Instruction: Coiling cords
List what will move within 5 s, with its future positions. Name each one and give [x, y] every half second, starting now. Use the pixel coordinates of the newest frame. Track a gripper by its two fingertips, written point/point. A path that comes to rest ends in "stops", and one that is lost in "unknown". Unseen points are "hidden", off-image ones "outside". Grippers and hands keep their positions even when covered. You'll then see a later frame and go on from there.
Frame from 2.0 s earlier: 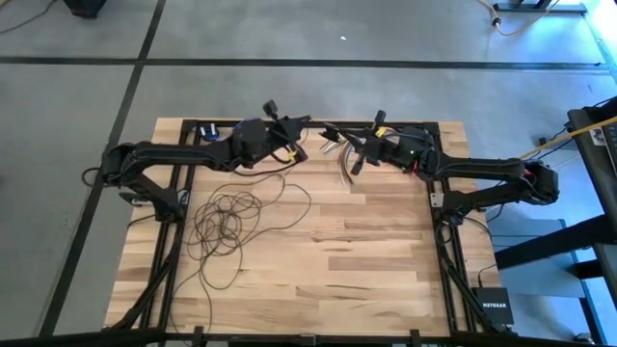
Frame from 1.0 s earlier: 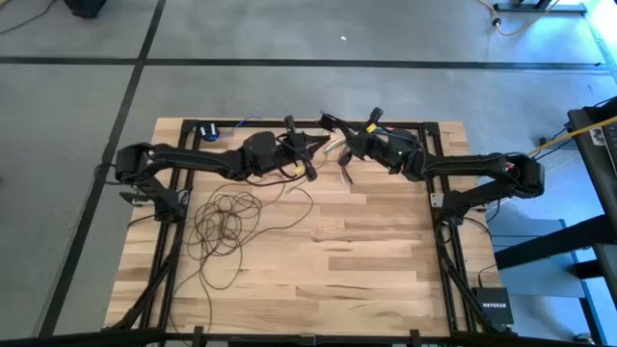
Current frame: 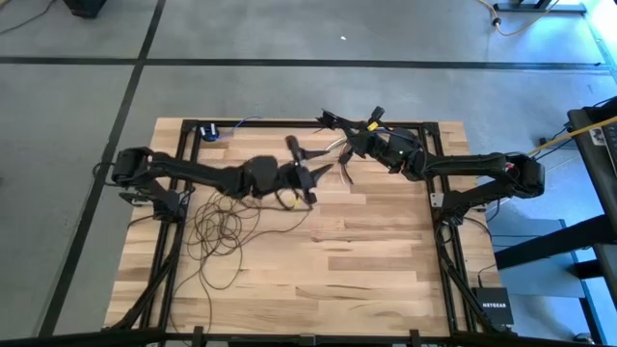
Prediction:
black power adapter with cord: [328, 120] [328, 120] [328, 120] [328, 120] [328, 120] [324, 129] [324, 138] [324, 134] stops
robot's left gripper: [328, 151]/[332, 163] [312, 156]/[316, 167] [328, 168]/[330, 177] [330, 171]/[332, 180] [332, 172]/[332, 173] [313, 146]/[313, 146] [300, 125]/[300, 125] [299, 133]/[299, 133] [325, 147]/[325, 147] [348, 176]/[349, 177] [330, 170]/[330, 179]
robot's right gripper: [336, 118]/[337, 117] [336, 118]/[337, 117] [336, 118]/[337, 117] [336, 118]/[337, 117] [336, 118]/[337, 117] [333, 127]/[334, 127] [333, 135]/[333, 134] [333, 130]/[334, 129] [333, 130]/[333, 130] [334, 131]/[334, 130] [337, 125]/[337, 125]

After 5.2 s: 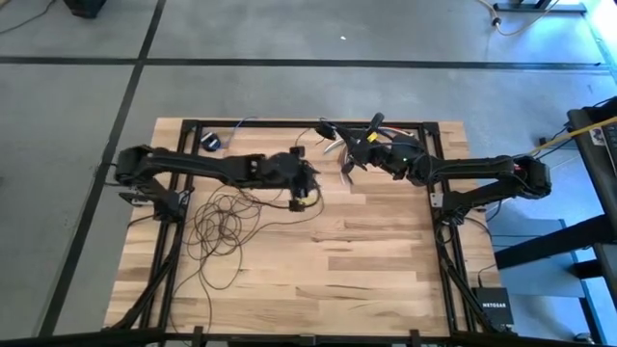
robot's left gripper: [320, 174]/[320, 185] [304, 160]/[306, 171] [295, 174]/[295, 183] [301, 159]/[303, 169] [304, 142]/[307, 156] [322, 144]/[324, 157] [333, 142]/[335, 154] [329, 131]/[329, 131] [313, 112]/[314, 112] [313, 131]/[313, 131] [339, 155]/[339, 155]

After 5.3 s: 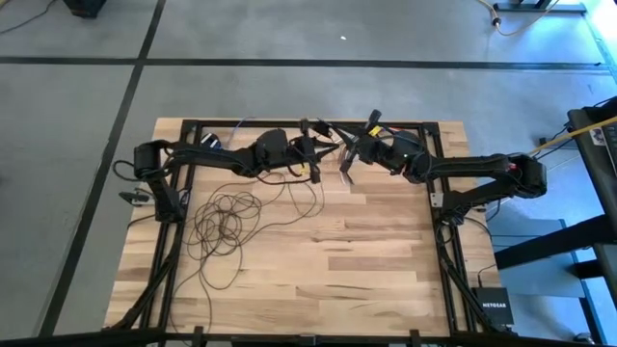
black power adapter with cord: [322, 128] [326, 130] [330, 132] [329, 133] [326, 141] [324, 136] [316, 132] [312, 129] [314, 126] [318, 124] [320, 124]
robot's left gripper: [339, 147]/[339, 148] [321, 126]/[321, 127] [310, 130]/[312, 137] [308, 137]/[308, 138] [288, 102]/[289, 103] [302, 127]/[302, 127] [322, 149]/[322, 149] [328, 156]/[328, 156] [323, 157]/[323, 157] [320, 161]/[321, 161] [320, 152]/[321, 162]
robot's right gripper: [331, 126]/[331, 126] [336, 128]/[336, 127] [339, 128]/[339, 128] [338, 130]/[339, 129] [336, 139]/[336, 139] [335, 134]/[336, 134] [323, 130]/[324, 129] [319, 125]/[319, 124] [325, 120]/[325, 120] stops

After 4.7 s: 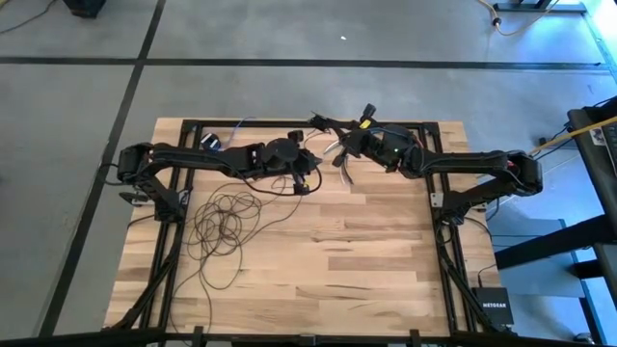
black power adapter with cord: [319, 123] [320, 124] [320, 125] [321, 125] [321, 125] [321, 125] [320, 131] [317, 146] [315, 156] stops
robot's left gripper: [321, 160]/[321, 160] [313, 147]/[315, 161] [298, 152]/[300, 167] [312, 185]/[307, 200] [292, 203]/[285, 214] [283, 151]/[285, 165] [272, 122]/[278, 135] [301, 130]/[304, 144] [299, 137]/[302, 151] [310, 151]/[311, 166] [315, 152]/[315, 166]
robot's right gripper: [327, 120]/[327, 119] [327, 120]/[327, 120] [326, 121]/[327, 121] [327, 121]/[327, 121] [328, 121]/[328, 120] [327, 122]/[328, 121] [327, 121]/[328, 120] [324, 130]/[325, 129] [321, 151]/[321, 150] [319, 156]/[319, 156] [316, 158]/[316, 157]

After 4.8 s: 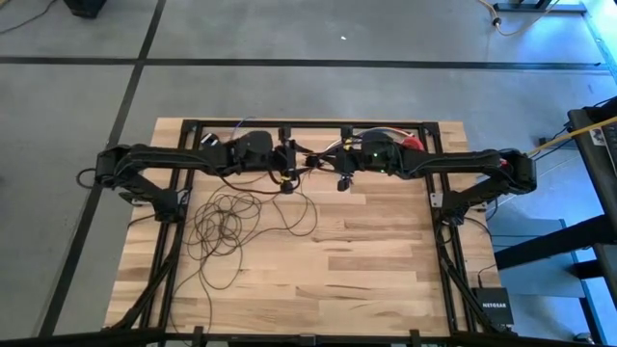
black power adapter with cord: [313, 160] [313, 158] [313, 156] [312, 154] [312, 155] [312, 155] [311, 157] [309, 165] [307, 175] [306, 175] [306, 181]
robot's left gripper: [313, 152]/[313, 167] [314, 155]/[314, 163] [310, 161]/[310, 169] [308, 158]/[308, 165] [308, 161]/[308, 162] [308, 160]/[308, 160] [307, 158]/[307, 159] [300, 172]/[300, 172] [297, 178]/[297, 178] [297, 178]/[297, 178] [296, 184]/[296, 184]
robot's right gripper: [317, 156]/[317, 155] [317, 157]/[317, 157] [318, 151]/[318, 150] [318, 149]/[318, 149] [316, 151]/[316, 151] [318, 149]/[318, 147] [342, 162]/[343, 151] [343, 187]/[344, 178] [334, 196]/[333, 187] [327, 200]/[325, 192] [326, 192]/[326, 191]

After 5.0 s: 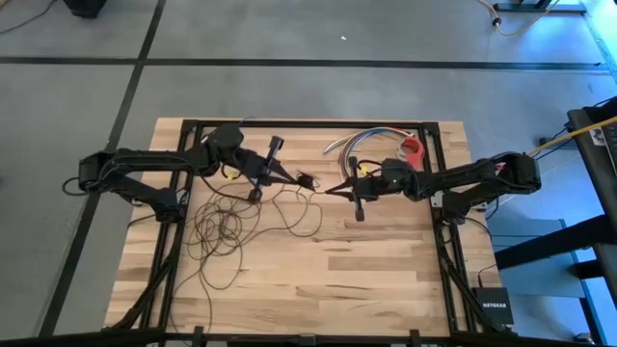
black power adapter with cord: [306, 181] [305, 194] [304, 207] [306, 212] [308, 209] [312, 200] [313, 198] [313, 198] [314, 198] [313, 203] [312, 207]
robot's left gripper: [296, 184]/[296, 184] [293, 198]/[293, 199] [294, 207]/[294, 207] [296, 216]/[296, 216] [300, 208]/[300, 208] [303, 203]/[303, 203] stops
robot's right gripper: [326, 192]/[326, 191] [313, 180]/[313, 180] [302, 180]/[302, 180] [296, 170]/[296, 170] [295, 167]/[295, 167] [300, 158]/[300, 157] [313, 139]/[313, 136] [337, 185]/[334, 175] [320, 199]/[317, 189] [311, 202]/[309, 196] [309, 193]/[308, 192]

